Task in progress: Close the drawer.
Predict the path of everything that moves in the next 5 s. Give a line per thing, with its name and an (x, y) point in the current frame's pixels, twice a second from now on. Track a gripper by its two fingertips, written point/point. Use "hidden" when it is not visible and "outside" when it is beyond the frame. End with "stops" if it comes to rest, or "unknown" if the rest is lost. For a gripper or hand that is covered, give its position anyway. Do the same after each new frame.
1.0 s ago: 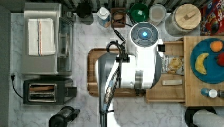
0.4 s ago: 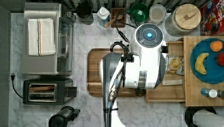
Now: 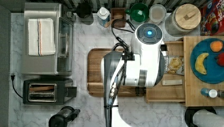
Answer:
wooden drawer with black handle: (166, 72) (166, 72) (166, 72) (166, 72) (166, 72) (166, 72) (168, 72) (171, 72) (175, 72) (180, 72) (191, 72)
small bag of chips: (170, 64) (170, 64) (170, 64) (170, 64) (170, 64) (170, 64) (172, 64) (175, 64) (179, 64) (182, 64) hidden
pale wooden block: (172, 82) (172, 82) (172, 82) (172, 82) (172, 82) (173, 82) (174, 82) (177, 82) (181, 82) (184, 82) hidden
gripper: (139, 66)/(132, 61) (136, 67)/(119, 63) (125, 69)/(114, 68) (119, 68)/(116, 68) (124, 70)/(121, 70) (133, 67)/(130, 67) (144, 64)/(141, 64) (147, 64)/(144, 64) (151, 64)/(148, 64) (159, 64)/(156, 64) (171, 67)/(168, 68)

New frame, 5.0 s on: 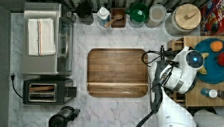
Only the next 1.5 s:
wooden drawer with black handle: (191, 72) (196, 72) (199, 72) (199, 72)
gripper: (171, 67)/(168, 68) (177, 75)/(174, 75) (181, 74)/(178, 75) (182, 76)/(179, 77)

